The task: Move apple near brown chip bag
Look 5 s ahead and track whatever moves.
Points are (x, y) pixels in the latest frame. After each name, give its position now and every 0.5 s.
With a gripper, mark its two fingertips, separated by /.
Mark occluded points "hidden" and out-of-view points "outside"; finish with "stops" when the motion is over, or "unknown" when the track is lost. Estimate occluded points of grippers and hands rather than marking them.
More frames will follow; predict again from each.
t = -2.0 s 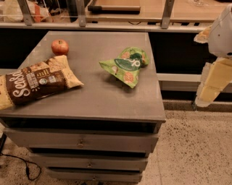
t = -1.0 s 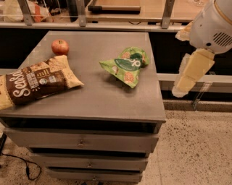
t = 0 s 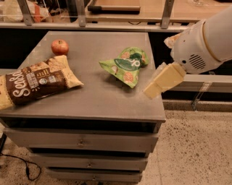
robot gripper: (144, 98)/(144, 89) (127, 84)/(128, 77) (115, 69)/(117, 63) (110, 62)/(113, 56) (98, 51)/(101, 47) (83, 50)/(87, 45) (69, 50)/(74, 44) (61, 51)/(66, 45) (56, 51)/(62, 45) (54, 49)/(60, 43) (52, 48)/(59, 42)

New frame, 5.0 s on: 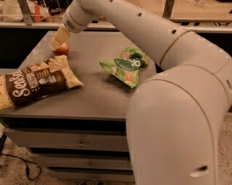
red apple: (60, 48) (60, 48) (60, 48) (60, 48) (61, 47) (62, 46) (64, 42) (69, 45) (74, 52) (77, 60) (77, 63)
robot gripper: (52, 48)/(59, 42) (49, 50)/(59, 43) (47, 53)/(59, 45) (49, 55)/(60, 47) (53, 54)/(62, 47) (55, 52)/(65, 45) (58, 48)/(67, 41) (61, 51)/(71, 44) (64, 58)/(78, 51) (67, 66)/(82, 59) (67, 68)/(82, 61)

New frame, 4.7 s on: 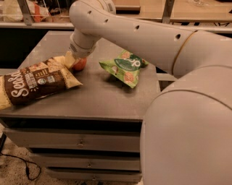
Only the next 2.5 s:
brown chip bag: (35, 82) (34, 83) (34, 83) (30, 85) (26, 89) (23, 90)
robot gripper: (67, 68)/(83, 61) (67, 68)/(82, 61) (66, 68)/(82, 61) (63, 70)/(82, 61) (64, 70)/(85, 59) (66, 69)/(86, 57)

